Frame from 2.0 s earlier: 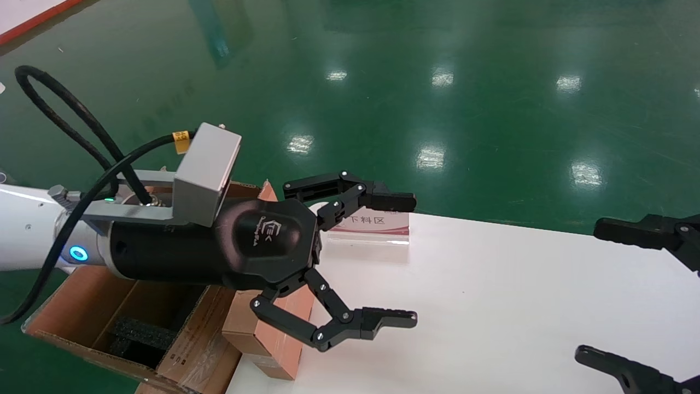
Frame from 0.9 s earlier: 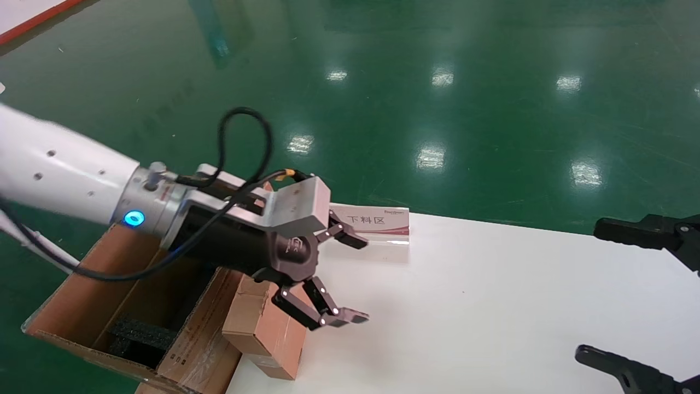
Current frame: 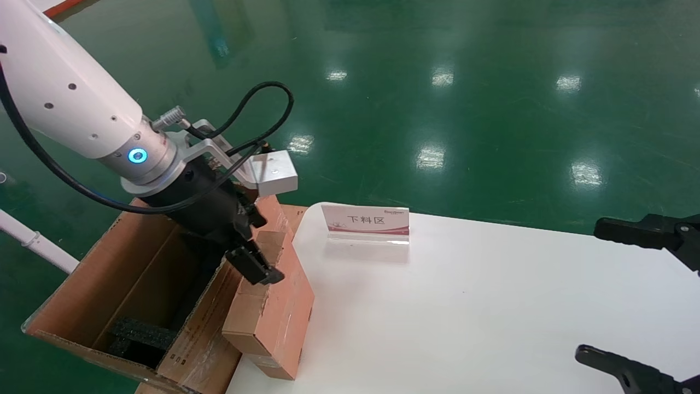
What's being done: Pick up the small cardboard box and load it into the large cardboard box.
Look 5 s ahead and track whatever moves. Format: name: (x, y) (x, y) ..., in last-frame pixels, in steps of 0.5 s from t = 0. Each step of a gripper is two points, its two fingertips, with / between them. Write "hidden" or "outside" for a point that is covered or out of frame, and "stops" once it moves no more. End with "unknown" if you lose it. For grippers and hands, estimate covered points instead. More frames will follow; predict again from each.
robot's left gripper: (290, 283)/(282, 237) (265, 298)/(251, 255) (263, 315)/(246, 273) (260, 319)/(243, 277) (260, 315)/(241, 274) (258, 315)/(238, 275) (258, 321)/(238, 281) (258, 326)/(237, 287) (258, 328)/(237, 289) (261, 326)/(240, 288) (270, 317)/(248, 281)

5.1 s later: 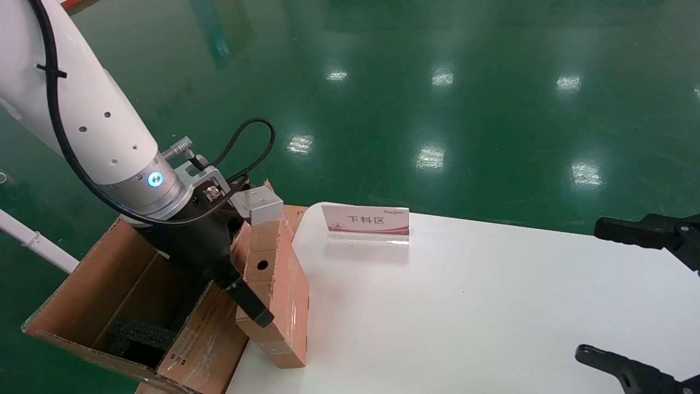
small cardboard box: (275, 296) (282, 275) (285, 273) (282, 270) (278, 265) (277, 264) (279, 267) (282, 270) (277, 243) (224, 146) (122, 197)
robot's left gripper: (272, 317)/(250, 280) (298, 308)/(276, 276) (300, 289)/(279, 260) (297, 277)/(275, 247) (295, 272)/(274, 242) (295, 273)/(275, 244) (294, 270)/(279, 249) (292, 266)/(284, 256) (295, 223)/(292, 219) (221, 146)/(218, 142) (140, 188)/(137, 185)
robot's right gripper: (584, 358)/(596, 226) (584, 358)/(596, 226) (584, 358)/(596, 226) (584, 358)/(596, 226) (584, 358)/(596, 226) (584, 358)/(596, 226) (579, 349)/(590, 230) (566, 325)/(576, 243) (566, 325)/(576, 243) (577, 347)/(589, 231) (584, 358)/(596, 226)

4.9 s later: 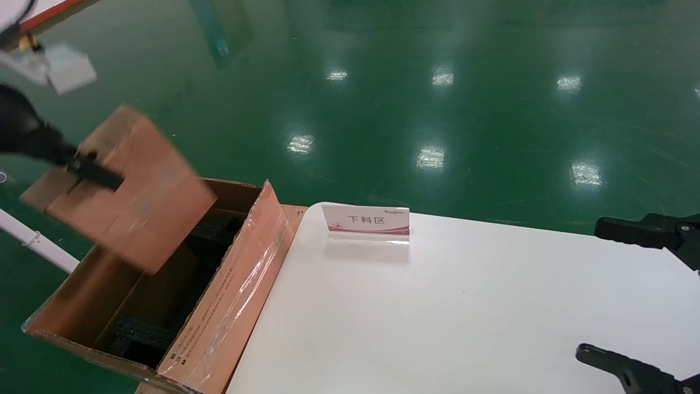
small cardboard box: (121, 188) (127, 233) (131, 245) (133, 253) (132, 255) (131, 261) (128, 267) (131, 270) (154, 285) (184, 303) (184, 303)
robot's left gripper: (147, 177)/(144, 174) (140, 219)/(137, 217) (144, 237)/(141, 235) (135, 236)/(132, 235) (131, 234)/(128, 232) (132, 243)/(129, 241) (132, 251)/(130, 249) (134, 253)/(128, 249) (138, 256)/(121, 245) (164, 246)/(136, 226) (232, 225)/(207, 197)

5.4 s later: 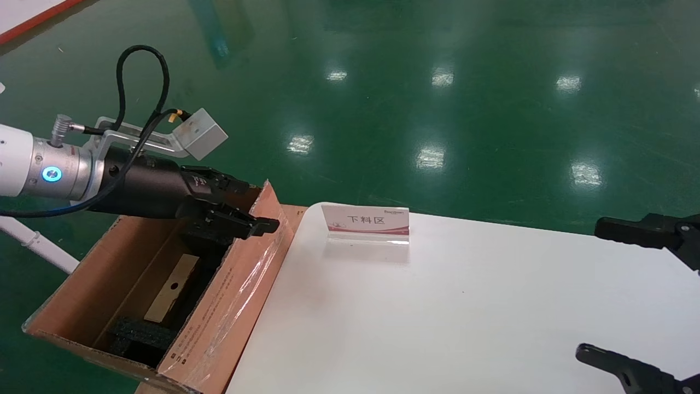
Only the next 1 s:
robot's left gripper: (272, 224)/(252, 192) (316, 240)/(301, 200) (366, 267)/(357, 214)

